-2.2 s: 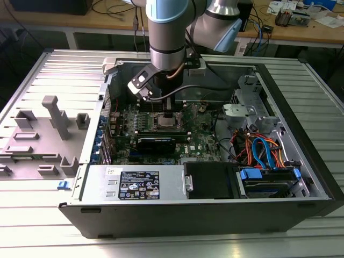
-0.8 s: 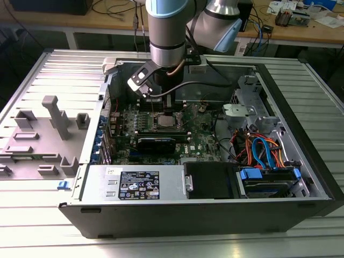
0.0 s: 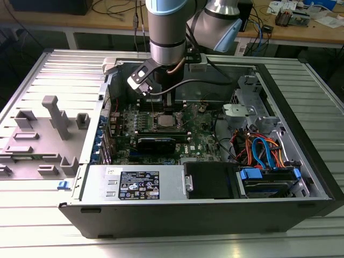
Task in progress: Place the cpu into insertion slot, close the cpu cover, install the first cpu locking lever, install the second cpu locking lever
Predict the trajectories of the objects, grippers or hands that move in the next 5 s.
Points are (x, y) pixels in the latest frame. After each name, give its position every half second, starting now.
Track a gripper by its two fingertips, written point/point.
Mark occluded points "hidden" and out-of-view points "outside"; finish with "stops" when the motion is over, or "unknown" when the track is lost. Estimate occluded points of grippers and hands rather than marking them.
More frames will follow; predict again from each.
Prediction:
gripper: (169, 114)/(169, 114) (169, 114)/(169, 114) (169, 113)/(169, 113) (169, 112)/(169, 112) (169, 111)/(169, 111) (169, 111)/(169, 110) (169, 110)/(169, 110) (169, 109)/(169, 109) stops

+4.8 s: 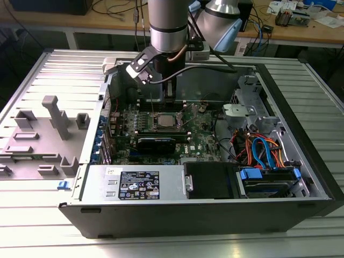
gripper: (169, 107)/(169, 107) (171, 107)/(171, 107) (172, 107)/(172, 107) (172, 107)/(172, 107) (172, 106)/(172, 106) (172, 104)/(172, 104) (172, 102)/(172, 102) (173, 102)/(173, 102) (175, 102)/(175, 102) stops

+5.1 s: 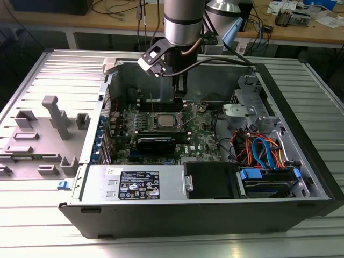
gripper: (177, 103)/(177, 102) (177, 102)/(177, 102) (177, 102)/(177, 102) (178, 102)/(178, 102) (179, 102)/(179, 102) (180, 102)/(180, 102) (181, 102)/(181, 102) (182, 102)/(182, 102) (183, 102)/(183, 102) stops

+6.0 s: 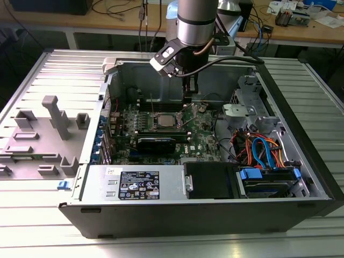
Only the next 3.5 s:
gripper: (187, 102)/(187, 102) (187, 102)/(187, 102) (187, 103)/(187, 102) (191, 103)/(191, 103) (197, 104)/(197, 104) (203, 105)/(203, 105) (206, 108)/(205, 108) (204, 111)/(204, 111)

